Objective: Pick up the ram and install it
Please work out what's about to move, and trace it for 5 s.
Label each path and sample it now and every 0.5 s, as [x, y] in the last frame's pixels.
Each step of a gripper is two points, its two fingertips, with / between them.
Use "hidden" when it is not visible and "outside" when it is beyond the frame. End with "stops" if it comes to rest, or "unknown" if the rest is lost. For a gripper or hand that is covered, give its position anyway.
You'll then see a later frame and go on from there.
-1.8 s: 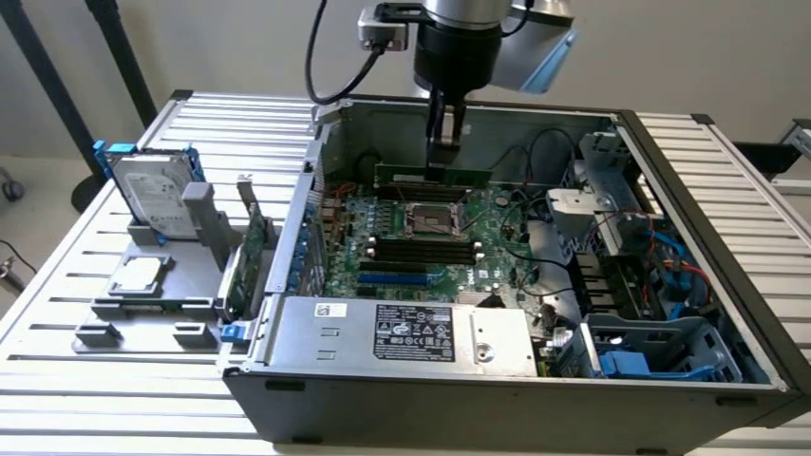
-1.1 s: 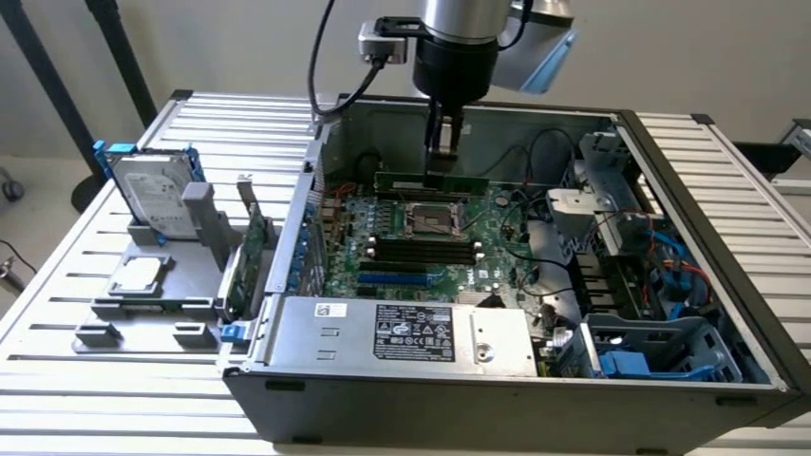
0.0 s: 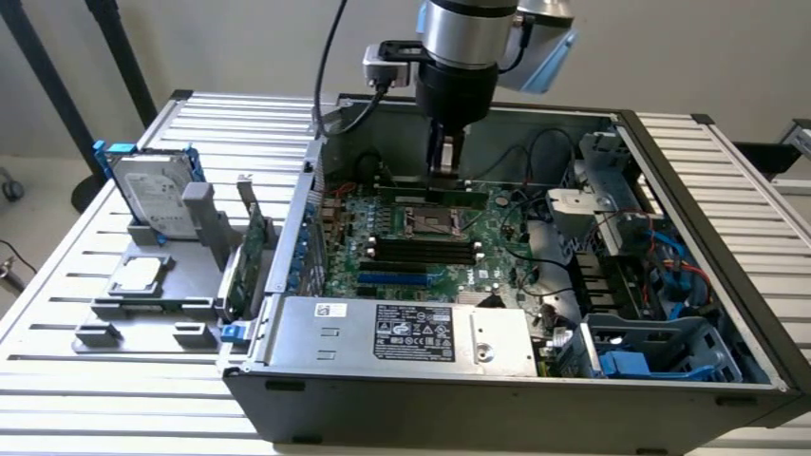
green RAM stick: [433, 199] [432, 208] [432, 215] [432, 222] [431, 227] [430, 232] [429, 236] [428, 240] stops
gripper: [433, 197]/[433, 200] [432, 208]/[432, 211] [432, 215]/[432, 217] [431, 221]/[431, 223] [430, 225]/[430, 228] [430, 230]/[429, 232] [429, 234]/[429, 236] [428, 238]/[428, 241] stops

